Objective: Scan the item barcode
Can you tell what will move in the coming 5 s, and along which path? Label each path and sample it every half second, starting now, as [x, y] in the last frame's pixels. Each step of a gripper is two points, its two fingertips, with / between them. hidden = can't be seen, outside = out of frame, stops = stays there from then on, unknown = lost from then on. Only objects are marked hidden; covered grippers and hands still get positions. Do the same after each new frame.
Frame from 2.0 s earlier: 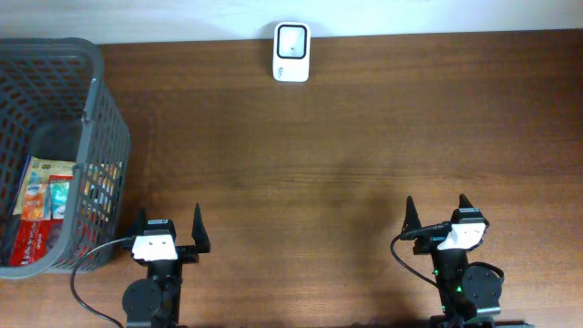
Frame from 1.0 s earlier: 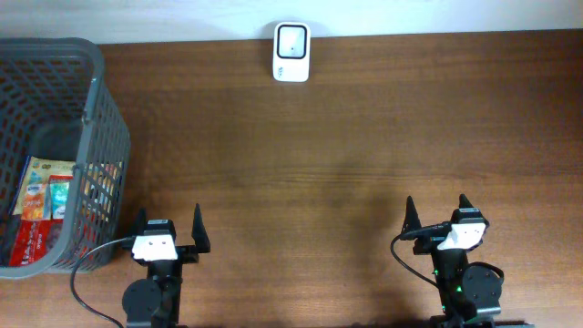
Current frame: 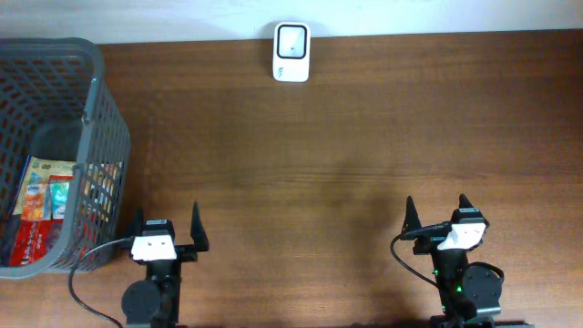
teal tissue pack: [60, 199] hidden hidden hidden [60, 199] [88, 119] hidden [363, 155] stops
orange tissue pack: [36, 201] hidden hidden hidden hidden hidden [33, 203] [33, 203] [33, 203] [28, 193] [7, 151]
left gripper: [139, 206]/[195, 201] [118, 146]/[197, 157] [96, 87]/[199, 113] [78, 129]/[144, 145] [60, 172]/[89, 177] [80, 105]/[85, 121] [253, 103]/[257, 120] [273, 58]/[277, 92] [10, 57]/[35, 88] [25, 186]/[40, 182] [49, 153]/[60, 146]

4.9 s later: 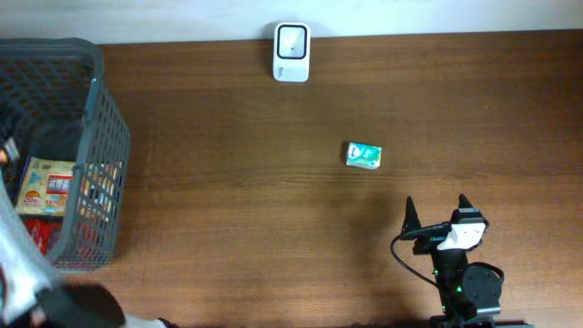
orange tissue pack: [7, 151] hidden [334, 149] [331, 149] [331, 149] [331, 149] [331, 149] [331, 149] [333, 150] [340, 151] [340, 151]
yellow snack bag: [56, 188] [56, 188] [56, 188] [56, 188] [56, 188] [58, 188] [100, 167] [203, 115] [275, 104] [301, 156] [301, 156]
left gripper: [2, 155]/[13, 144] [240, 143]/[247, 156] [339, 126]/[355, 142] [5, 35]/[33, 69] [47, 164]/[69, 168] [53, 172]/[68, 174] [100, 153]/[107, 161] [208, 94]/[208, 116] [285, 78]/[287, 104] [314, 128]/[335, 139] [118, 31]/[129, 74]

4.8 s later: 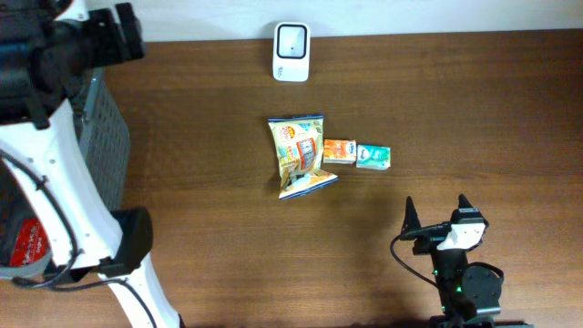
teal tissue pack: [373, 157] [373, 157] [373, 157] [373, 157] [373, 157] [373, 157] [373, 157] [373, 157] [373, 157] [373, 157] [353, 133]
red snack packet: [46, 242] [49, 224] [53, 206] [167, 102] [241, 119] [250, 152] [250, 152] [250, 152] [250, 152] [250, 152] [242, 154]
left gripper: [129, 5]/[140, 56] [94, 83]/[106, 110] [59, 161]/[72, 164] [160, 104]/[161, 125] [235, 113]/[248, 128] [244, 67]/[250, 101] [205, 23]/[206, 74] [185, 18]/[188, 70] stops
right gripper: [410, 196]/[463, 194] [410, 196]/[463, 194] [410, 196]/[463, 194] [410, 196]/[463, 194] [410, 196]/[463, 194] [410, 196]/[463, 194] [401, 200]/[453, 192] [412, 175]/[475, 152] [413, 169]/[417, 133] [394, 176]/[377, 143] [365, 147]/[359, 129]

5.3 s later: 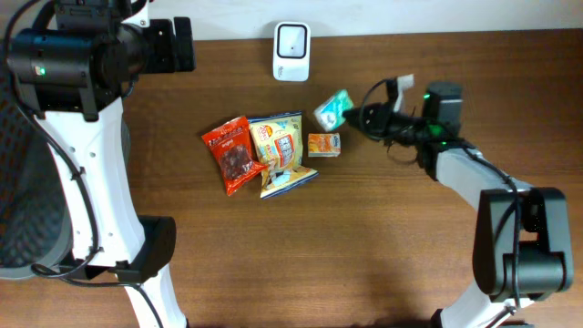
teal tissue pack: [333, 109] [297, 129] [302, 89] [306, 49] [310, 22] hidden hidden hidden hidden hidden hidden
orange tissue pack: [324, 145] [324, 145] [324, 145] [324, 145] [324, 145] [324, 145] [324, 145] [324, 145] [324, 145] [322, 133] [315, 115]
right gripper: [343, 117]/[343, 110] [306, 126]/[306, 121] [307, 89]/[310, 84] [308, 51]/[313, 47] [318, 20]/[325, 15] [335, 7]/[344, 1] outside [422, 127]/[406, 92] [343, 166]/[319, 127] [330, 150]/[320, 126] [319, 120]/[319, 113]

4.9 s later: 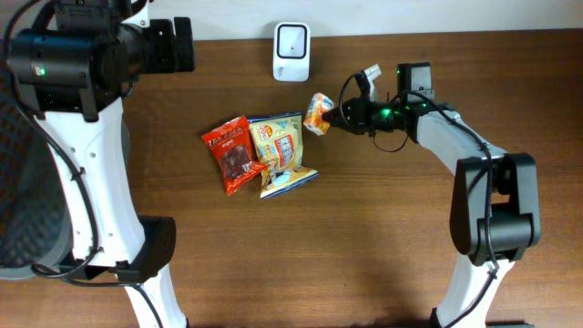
orange tissue pack: [319, 114] [290, 119] [291, 86] [297, 65] [303, 45] [305, 29] [291, 33] hidden hidden hidden hidden
right gripper: [323, 119]/[323, 113] [293, 123]/[294, 117] [297, 91]/[297, 85] [300, 70]/[302, 64] [303, 49]/[307, 43] [303, 33]/[309, 27] [292, 36]/[296, 29] [446, 4]/[459, 2] [547, 118]/[543, 98] [370, 112]/[367, 103] [326, 134]/[326, 126]

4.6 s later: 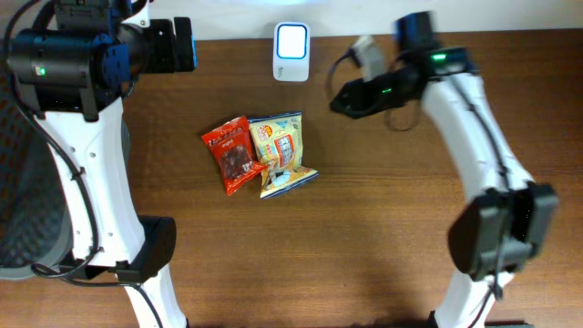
yellow snack bag: [281, 154] [292, 157] [303, 160] [342, 178] [336, 173] [334, 177] [384, 187] [368, 146] [362, 147] [370, 152] [383, 157]
right gripper: [335, 111]/[332, 104] [324, 139]/[324, 132] [313, 167]/[317, 160] [310, 162]/[313, 153] [299, 174]/[307, 156] [319, 158]/[328, 151] [395, 183]/[393, 169] [369, 154]/[374, 147] [375, 173]/[395, 172] [324, 161]/[348, 161] [325, 163]/[349, 164]

